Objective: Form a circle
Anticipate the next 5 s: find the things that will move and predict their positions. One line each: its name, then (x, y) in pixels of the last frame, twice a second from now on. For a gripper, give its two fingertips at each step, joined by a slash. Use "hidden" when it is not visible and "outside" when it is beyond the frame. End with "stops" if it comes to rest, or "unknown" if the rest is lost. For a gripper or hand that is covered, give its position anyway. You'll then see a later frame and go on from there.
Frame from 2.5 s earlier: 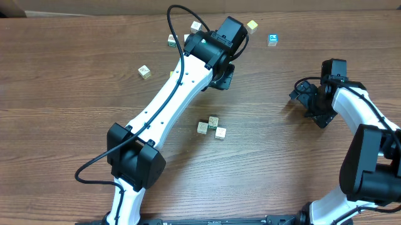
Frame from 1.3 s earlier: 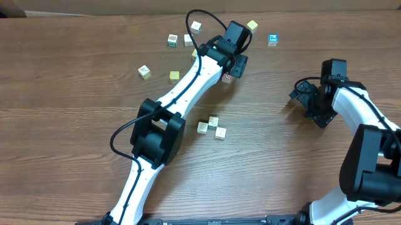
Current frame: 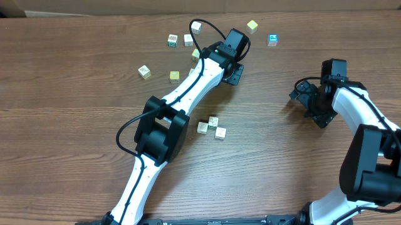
robot's left gripper: (223, 72)/(233, 75) (225, 72)/(232, 75) (223, 72)/(233, 75) (223, 76)/(235, 80) (226, 75)/(236, 78) (229, 74)/(234, 76) (217, 64)/(222, 66) (153, 71)/(160, 72) (172, 122)/(178, 125) (192, 148)/(196, 151) (196, 137)/(198, 142)

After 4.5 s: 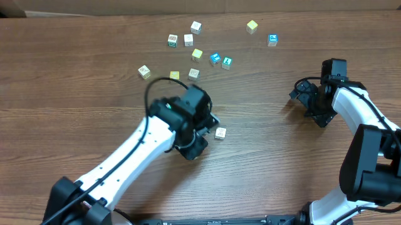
robot's left gripper: (192, 148)/(196, 151) (196, 137)/(198, 142) (203, 146)/(204, 151) (204, 145)/(206, 154) (204, 143)/(207, 157) (206, 130)/(211, 139) (194, 156)/(194, 156) (198, 152)/(199, 152) (196, 149)/(196, 149) (200, 159)/(200, 159) (209, 164)/(209, 164)

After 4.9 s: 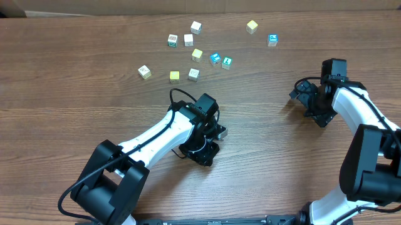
robot's left gripper: (209, 164)/(209, 164) (208, 162)/(208, 163) (199, 155)/(200, 156) (196, 145)/(197, 146) (195, 143)/(197, 145) (195, 143)/(197, 144) (196, 143)/(197, 144) stops

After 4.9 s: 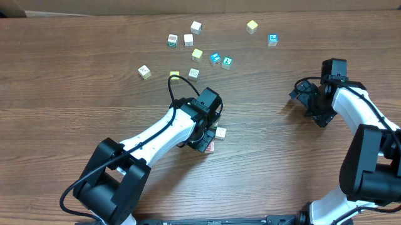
robot's left gripper: (198, 143)/(198, 143) (201, 144)/(201, 144) (197, 147)/(197, 147) (216, 147)/(216, 147) (215, 162)/(215, 162) (209, 157)/(209, 157) (205, 147)/(206, 147) (210, 146)/(210, 146) (216, 109)/(216, 109) (209, 105)/(209, 105) (184, 100)/(184, 100)

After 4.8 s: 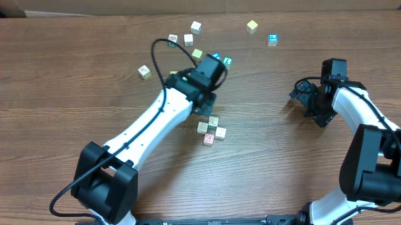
robot's left gripper: (195, 102)/(195, 102) (171, 97)/(172, 97) (165, 100)/(167, 100) (164, 95)/(165, 95) (161, 98)/(162, 98) stops
robot's right gripper: (294, 97)/(314, 117) (294, 97)/(314, 117) (281, 100)/(287, 109) (263, 101)/(263, 101) (233, 122)/(236, 123) (234, 132)/(234, 132) (235, 134)/(235, 134) (232, 138)/(232, 138) stops

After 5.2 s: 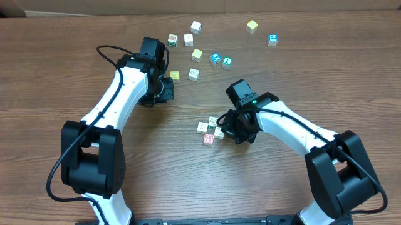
robot's left gripper: (163, 99)/(163, 99) (173, 101)/(173, 101) (190, 108)/(190, 108) (202, 109)/(202, 109) (202, 111)/(202, 111) (203, 106)/(203, 106) (202, 111)/(202, 111) (203, 116)/(203, 116) stops
robot's right gripper: (230, 136)/(230, 136) (251, 122)/(251, 122) (276, 113)/(277, 114) (277, 101)/(298, 118) stops

